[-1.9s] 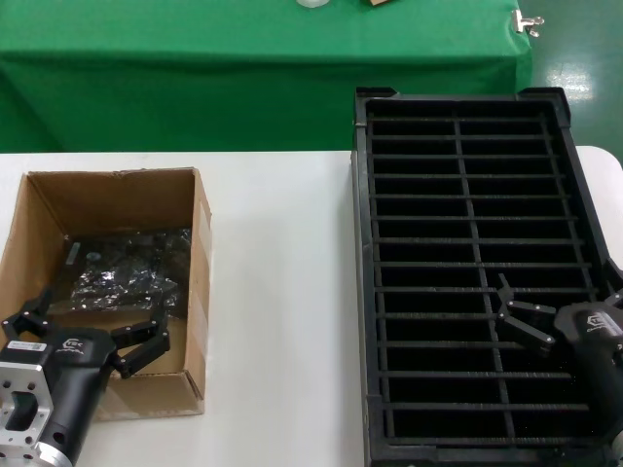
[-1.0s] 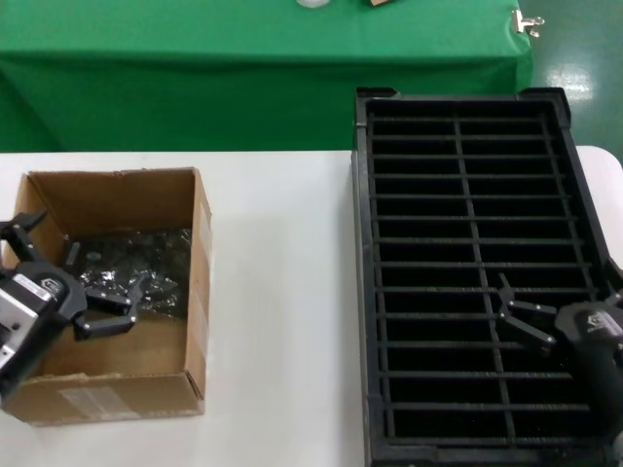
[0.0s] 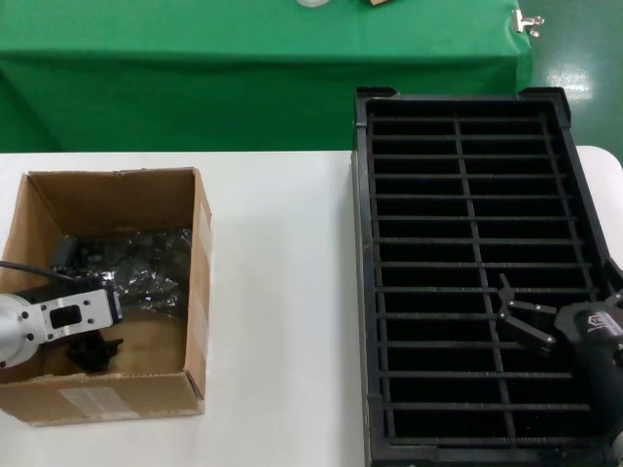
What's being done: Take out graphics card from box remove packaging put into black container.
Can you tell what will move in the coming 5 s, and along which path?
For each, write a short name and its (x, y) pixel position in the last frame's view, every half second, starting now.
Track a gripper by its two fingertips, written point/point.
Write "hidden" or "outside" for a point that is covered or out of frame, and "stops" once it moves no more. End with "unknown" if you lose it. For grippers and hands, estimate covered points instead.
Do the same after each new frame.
graphics card: (125, 270) (125, 270) (125, 270) (125, 269) (124, 268) (122, 261) (121, 255) (119, 244) (126, 214) (182, 222) (216, 233)
translucent antistatic bag: (127, 272) (127, 272) (127, 272) (127, 272) (126, 269) (124, 262) (122, 255) (121, 242) (132, 209) (185, 215) (215, 225)
robot's left gripper: (97, 255)/(117, 339) (96, 254)/(116, 334) (108, 254)/(124, 320) (125, 267)/(135, 311) (129, 273)/(133, 288) (124, 274)/(125, 280) (110, 262)/(111, 266) (85, 230)/(86, 236) (93, 201)/(94, 208) (158, 207)/(160, 214) (182, 211)/(183, 218)

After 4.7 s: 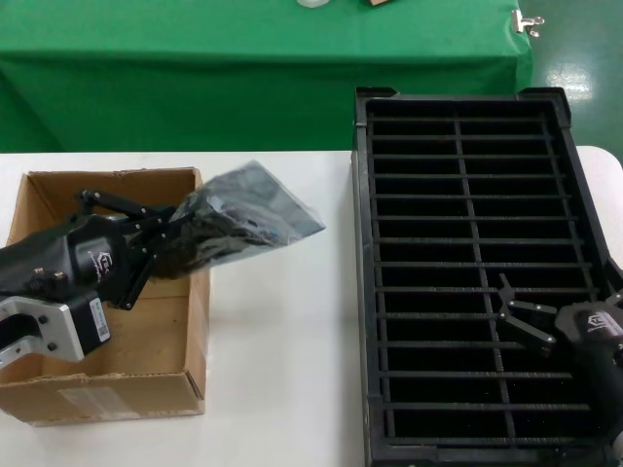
translucent antistatic bag: (216, 225) (214, 226) (214, 225) (214, 226) (212, 226) (208, 226) (203, 226) (199, 227) (191, 229) stops
robot's right gripper: (501, 280)/(604, 264) (469, 251)/(570, 228) (349, 267)/(430, 204) (325, 255)/(381, 191) (317, 216)/(345, 184) (302, 234)/(313, 219) (282, 250)/(285, 244) (280, 241)/(282, 235) (263, 255)/(264, 249) (272, 221)/(273, 216) (261, 227)/(263, 222)

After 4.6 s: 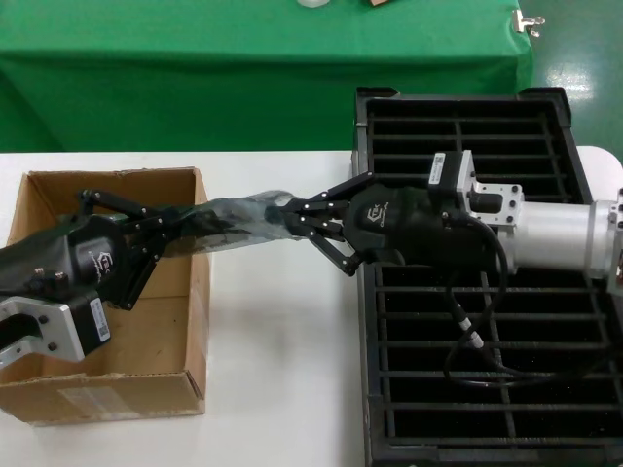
robot's right gripper: (271, 220)/(273, 215) (259, 231)/(260, 226) (247, 248)/(248, 243) (243, 236)/(244, 231) (238, 243)/(240, 238) (237, 247)/(240, 239) (233, 240)/(239, 224) (241, 239)/(243, 232) (242, 238)/(244, 233) (229, 247)/(239, 221) (221, 244)/(233, 217)

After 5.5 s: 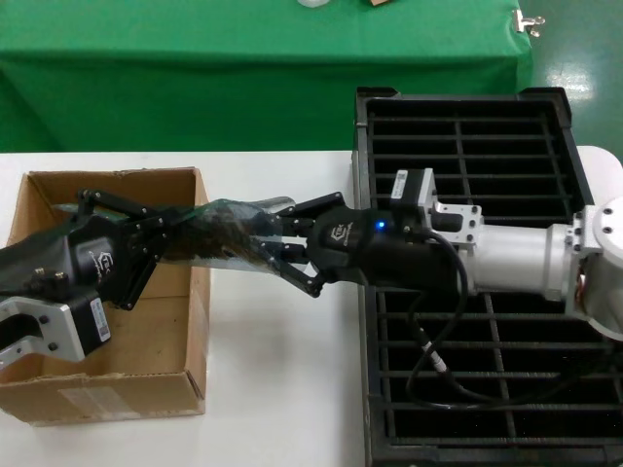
graphics card: (216, 233) (244, 228) (304, 222) (362, 250) (421, 278) (452, 303) (443, 320) (439, 332) (448, 340) (454, 348) (457, 341)
translucent antistatic bag: (189, 233) (190, 228) (180, 217) (178, 214) stops
robot's left gripper: (182, 211)/(183, 218) (182, 211)/(183, 218) (181, 211)/(183, 218) (164, 213)/(166, 220) stops
robot's right gripper: (234, 242)/(240, 228) (265, 241)/(270, 229) (378, 218)/(382, 204) (467, 226)/(470, 210) (475, 279)/(473, 264) (468, 302)/(465, 287) (466, 318)/(462, 303) (454, 322)/(451, 308) (466, 333)/(463, 318) (476, 341)/(473, 326) (477, 335)/(474, 321)

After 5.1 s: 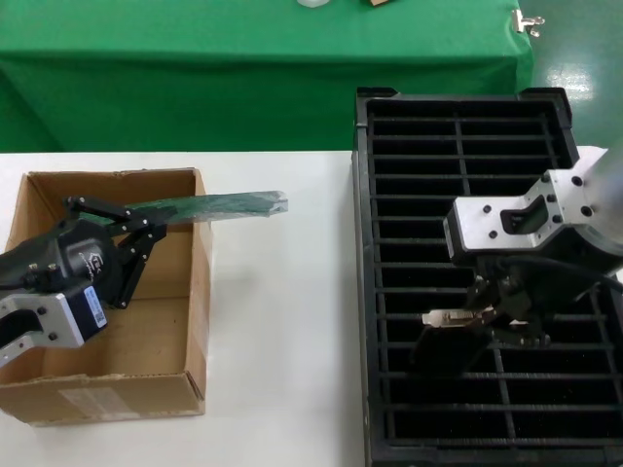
graphics card: (458, 340) (458, 345) (458, 350) (455, 356) (450, 361) (447, 365) stops
translucent antistatic bag: (175, 211) (175, 211) (175, 211) (175, 211) (175, 211) (175, 211) (172, 209) (172, 206) (220, 229) (249, 245) (244, 247)
robot's left gripper: (165, 212)/(167, 219) (165, 212)/(167, 219) (165, 212)/(167, 219) (165, 212)/(167, 219) (165, 212)/(167, 219) (165, 212)/(167, 219) (161, 208)/(164, 214) (160, 205)/(162, 211) (227, 231)/(230, 237) (252, 275)/(256, 280) (252, 276)/(255, 280)
robot's right gripper: (477, 330)/(474, 316) (479, 320)/(476, 307) (475, 341)/(472, 327) (468, 360)/(465, 347) (458, 357)/(455, 343) (454, 346)/(446, 310) (363, 260)/(380, 195) (349, 254)/(397, 165) (349, 259)/(402, 161) stops

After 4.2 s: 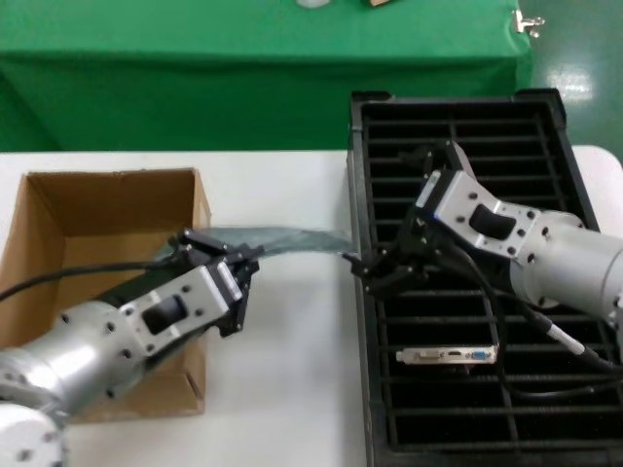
translucent antistatic bag: (251, 244) (247, 246) (243, 248) (239, 249) (237, 248) (237, 245) (251, 254) (267, 271) (277, 293) stops
robot's left gripper: (254, 253)/(257, 259) (252, 276)/(256, 280) (250, 275)/(254, 279) (250, 264)/(254, 269) (251, 261)/(254, 266) (235, 251)/(246, 263) (220, 234)/(249, 267) (203, 222)/(258, 284) (216, 218)/(286, 297) (240, 214)/(318, 293) (223, 211)/(313, 278)
robot's right gripper: (349, 259)/(402, 161) (349, 259)/(402, 161) (349, 259)/(402, 161) (349, 259)/(402, 161) (349, 259)/(402, 161) (349, 259)/(402, 161) (349, 259)/(402, 161) (349, 259)/(402, 161) (333, 263)/(389, 167) (318, 258)/(386, 169) (340, 242)/(423, 169)

